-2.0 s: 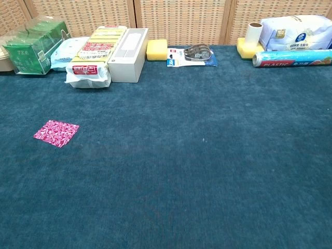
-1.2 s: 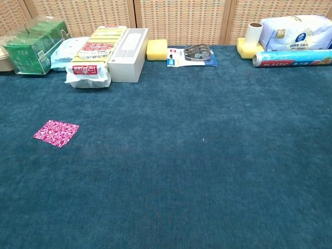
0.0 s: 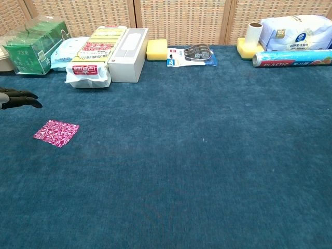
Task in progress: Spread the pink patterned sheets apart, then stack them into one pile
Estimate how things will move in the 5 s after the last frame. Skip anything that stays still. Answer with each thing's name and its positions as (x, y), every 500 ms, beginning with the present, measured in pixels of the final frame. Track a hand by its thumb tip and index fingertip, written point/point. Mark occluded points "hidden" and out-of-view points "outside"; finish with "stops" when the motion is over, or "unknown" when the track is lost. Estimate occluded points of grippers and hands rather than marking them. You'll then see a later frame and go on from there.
pink patterned sheet: (57, 133) (57, 133) (57, 133) (58, 133) (65, 133) (65, 133) (65, 133) (65, 133) (66, 134) (72, 134) (72, 135)
pink patterned sheet: (57, 133) (57, 133) (57, 133) (57, 133) (62, 133) (62, 133) (62, 133) (62, 133) (63, 133) (66, 134) (66, 134)
five-fingered robot hand: (0, 159)/(41, 107) (9, 161)/(40, 127) (17, 163)/(48, 129) (27, 167)/(57, 132) (38, 167)/(68, 132) (31, 163)/(71, 116) (17, 176)/(61, 125) (19, 183)/(63, 131) (29, 189)/(74, 137) (36, 192)/(83, 139) (27, 183)/(73, 131)

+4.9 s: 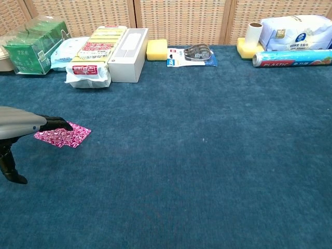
pink patterned sheet: (72, 134) (75, 135) (85, 139) (99, 143) (112, 149) (118, 152) stops
pink patterned sheet: (66, 134) (67, 134) (67, 134) (68, 134) (68, 134) (68, 134) (69, 134) (75, 132) (82, 128) (90, 123) (95, 121)
five-fingered robot hand: (26, 182)/(72, 130) (30, 188)/(77, 136) (39, 194)/(87, 143) (51, 199)/(100, 146) (58, 193)/(108, 139) (39, 186)/(88, 133) (23, 186)/(70, 134) (31, 186)/(76, 136) (44, 178)/(86, 131) (57, 170)/(94, 125) (65, 156)/(101, 109)

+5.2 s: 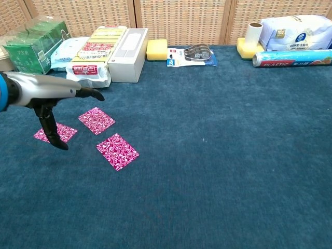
five-fingered robot hand: (67, 148)/(103, 100) (33, 147)/(75, 88) (12, 153)/(46, 90) (0, 158)/(21, 94) (0, 148)/(34, 86) (61, 144)/(98, 90) (80, 130)/(108, 92) (84, 127)/(108, 95) (87, 132)/(110, 102) (91, 132)/(108, 111) (90, 132)/(104, 113)

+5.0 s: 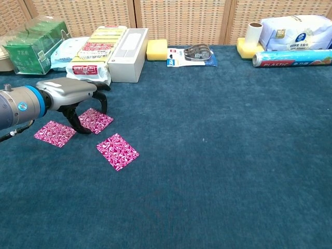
pink patterned sheet: (94, 121) (97, 121) (106, 132) (115, 143) (117, 147) (116, 148) (113, 149) stops
five-fingered robot hand: (90, 132)/(104, 113) (92, 132)/(107, 113) (99, 144)/(118, 125) (106, 156)/(128, 136) (109, 160)/(130, 140) (108, 162)/(129, 142) (106, 162)/(128, 139) (98, 153)/(123, 126) (54, 131)/(79, 103) (37, 134)/(61, 106) (40, 145)/(62, 116)

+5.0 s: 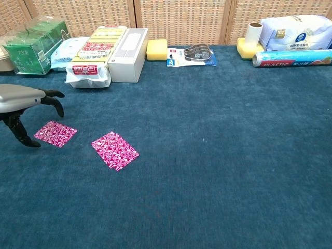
pink patterned sheet: (56, 134) (55, 134) (53, 134) (60, 130) (103, 140) (114, 145) (113, 147) stops
five-fingered robot hand: (40, 145)/(62, 116) (46, 147)/(67, 121) (48, 144)/(63, 125) (53, 140)/(71, 121) (94, 151)/(114, 131) (104, 157)/(125, 137) (104, 158)/(124, 139) (102, 155)/(123, 131) (70, 149)/(101, 103) (0, 153)/(22, 102) outside

